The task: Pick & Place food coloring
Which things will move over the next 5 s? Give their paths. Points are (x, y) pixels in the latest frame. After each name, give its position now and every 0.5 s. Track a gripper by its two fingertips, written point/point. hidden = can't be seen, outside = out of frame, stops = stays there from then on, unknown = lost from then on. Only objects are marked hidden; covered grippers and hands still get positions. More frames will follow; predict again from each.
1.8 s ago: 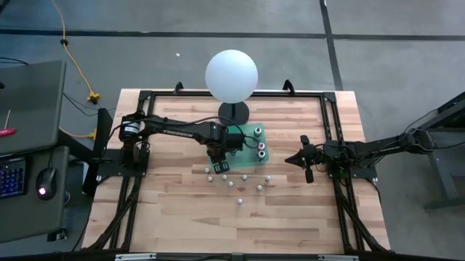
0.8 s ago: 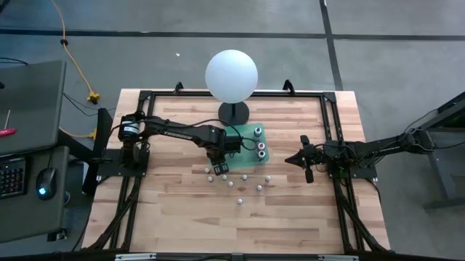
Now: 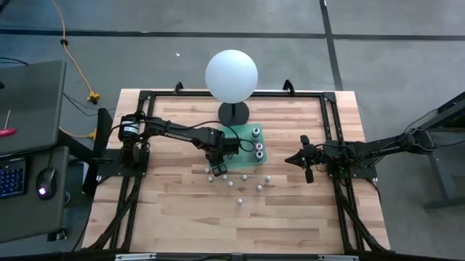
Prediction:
robot's left gripper: (216, 158)/(217, 161) (215, 157)/(217, 162) (213, 156)/(215, 160) (214, 155)/(215, 159) (221, 149)/(223, 154) (202, 161)/(205, 166) (203, 175)/(211, 183) (203, 173)/(207, 183) (196, 173)/(201, 183) (194, 168)/(198, 177) (195, 165)/(198, 175)

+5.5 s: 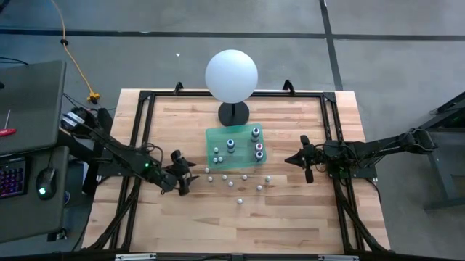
robot's left gripper: (197, 165)/(199, 176) (201, 171)/(201, 180) (200, 173)/(200, 183) (198, 166)/(199, 175) (200, 167)/(202, 176) (205, 170)/(206, 179) (203, 166)/(204, 175) (205, 164)/(207, 173) (207, 167)/(208, 176) stops

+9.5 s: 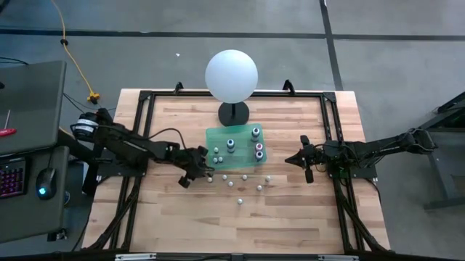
robot's left gripper: (209, 170)/(205, 176) (208, 171)/(205, 177) (205, 173)/(204, 175) (204, 174)/(203, 176) (193, 161)/(192, 163) (195, 149)/(194, 151) (203, 143)/(202, 145) (222, 147)/(221, 149) (222, 147)/(221, 148) (222, 147)/(221, 148) (221, 150)/(220, 152)

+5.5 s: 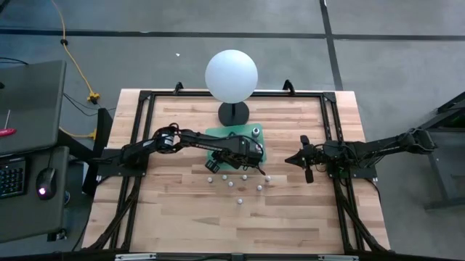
robot's left gripper: (218, 149)/(216, 151) (218, 149)/(216, 151) (220, 149)/(217, 152) (219, 147)/(216, 151) (234, 145)/(231, 149) (229, 136)/(229, 141) (196, 132)/(199, 137) (197, 164)/(201, 166) (206, 178)/(210, 181) (213, 176)/(216, 180) (210, 170)/(216, 180)

